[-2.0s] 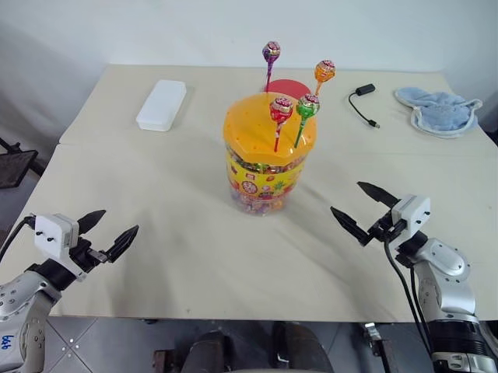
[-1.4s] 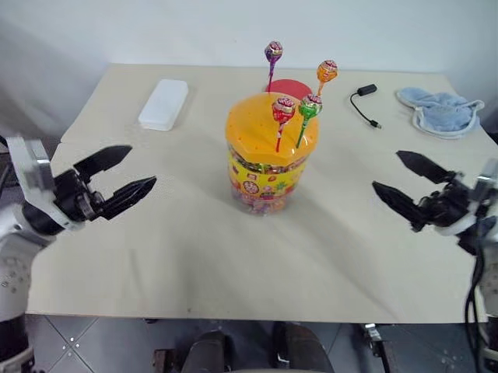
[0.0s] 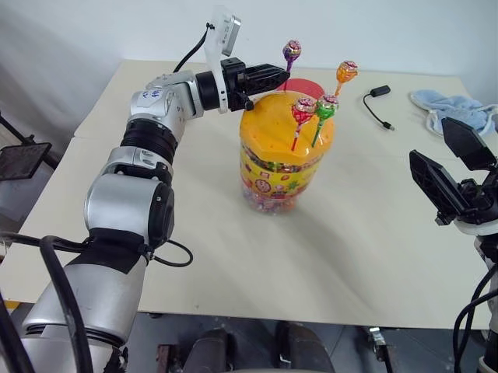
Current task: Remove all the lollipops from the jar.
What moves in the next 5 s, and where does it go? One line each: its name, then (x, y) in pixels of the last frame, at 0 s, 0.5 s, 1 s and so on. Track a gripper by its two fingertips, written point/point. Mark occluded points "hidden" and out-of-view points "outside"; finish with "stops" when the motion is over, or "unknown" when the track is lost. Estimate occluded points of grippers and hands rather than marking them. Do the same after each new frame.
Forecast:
purple lollipop: (289, 61) (284, 60) (293, 60) (291, 59) (299, 60) (303, 61) (307, 60) (306, 34) (151, 138) (99, 230) (96, 242)
orange lollipop: (344, 78) (339, 77) (346, 76) (345, 75) (352, 77) (357, 78) (360, 78) (361, 81) (329, 76) (352, 82) (345, 83)
green lollipop: (324, 115) (321, 114) (327, 113) (326, 113) (336, 114) (342, 116) (344, 117) (337, 117) (307, 116) (328, 118) (322, 119)
red lollipop: (302, 117) (297, 117) (305, 116) (304, 116) (311, 117) (314, 118) (320, 119) (312, 117) (282, 118) (303, 120) (297, 120)
left gripper: (283, 70)/(291, 75) (231, 36)/(237, 38) (235, 65)/(240, 68) (282, 69)/(293, 75) (291, 68)/(303, 76) (296, 70)/(308, 80) (304, 61)/(320, 72) (309, 34)/(314, 37) (151, 137)/(155, 141) (102, 228)/(110, 233) (102, 208)/(117, 224)
right gripper: (443, 118)/(411, 151) (433, 120)/(403, 153) (424, 122)/(397, 154) (429, 122)/(401, 155) (433, 125)/(403, 158) (437, 128)/(406, 160) (438, 130)/(406, 162) (437, 130)/(405, 162) (395, 132)/(367, 179) (337, 190)/(333, 242) (358, 180)/(351, 226)

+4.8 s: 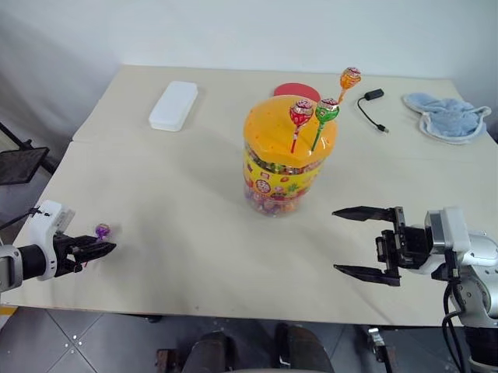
purple lollipop: (97, 240) (95, 245) (93, 248) (92, 249) (92, 249) (95, 247) stops
orange lollipop: (348, 83) (341, 82) (338, 81) (341, 81) (402, 90) (430, 172) (424, 225) stops
green lollipop: (324, 119) (317, 119) (315, 119) (315, 120) (318, 121) (318, 120) (317, 119) (322, 119) (321, 120) (366, 81) (425, 142)
left gripper: (103, 239)/(117, 245) (101, 163)/(118, 192) (118, 142)/(135, 177) (131, 147)/(149, 180) (152, 154)/(167, 190) (178, 172)/(188, 213) (183, 177)/(192, 218) (173, 163)/(183, 203) (169, 152)/(182, 191) (171, 150)/(184, 189) (185, 167)/(194, 209)
right gripper: (332, 213)/(333, 266) (396, 130)/(377, 166) (359, 90)/(342, 116) (320, 85)/(313, 98) (383, 95)/(379, 99) (420, 174)/(417, 177) (439, 184)/(422, 200) (381, 133)/(363, 173) (320, 124)/(311, 156) (355, 90)/(349, 101) (418, 148)/(414, 152)

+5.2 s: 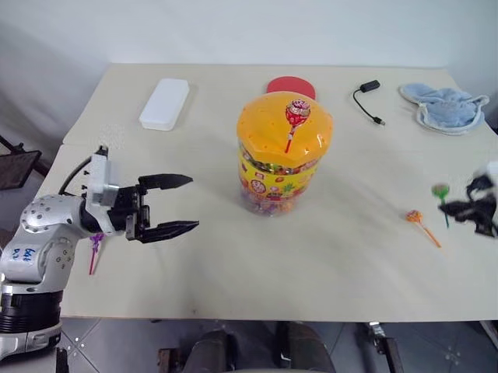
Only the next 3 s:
orange lollipop: (420, 225) (423, 225) (420, 227) (421, 225) (417, 225) (412, 224) (408, 223)
green lollipop: (443, 200) (432, 230) (425, 202) (412, 200) stops
red lollipop: (296, 120) (300, 120) (299, 120) (300, 120) (331, 142) (368, 169) (406, 196)
left gripper: (193, 180)/(199, 222) (195, 189)/(198, 232) (177, 162)/(187, 204) (170, 160)/(184, 199) (178, 169)/(189, 210) (188, 182)/(196, 224) (198, 194)/(202, 239)
right gripper: (442, 204)/(438, 207) (430, 231)/(421, 236) (377, 118)/(362, 153) (280, 126)/(275, 161) (320, 153)/(313, 175) (375, 182)/(363, 198) (430, 210)/(414, 221)

